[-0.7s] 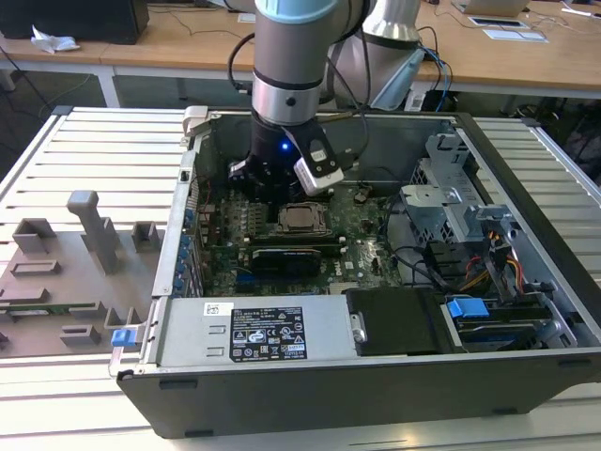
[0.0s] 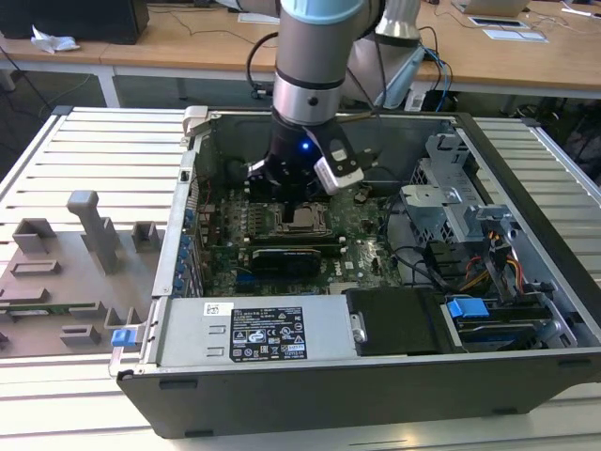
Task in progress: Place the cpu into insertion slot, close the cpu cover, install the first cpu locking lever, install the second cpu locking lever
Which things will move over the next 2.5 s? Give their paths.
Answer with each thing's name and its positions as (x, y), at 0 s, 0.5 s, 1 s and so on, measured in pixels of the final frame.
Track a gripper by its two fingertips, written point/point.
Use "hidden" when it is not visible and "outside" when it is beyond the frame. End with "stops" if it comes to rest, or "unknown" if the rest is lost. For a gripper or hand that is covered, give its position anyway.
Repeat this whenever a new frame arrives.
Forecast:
gripper: (292, 220)/(292, 220) (314, 218)/(314, 218) (316, 209)/(316, 209) (317, 203)/(316, 203) stops

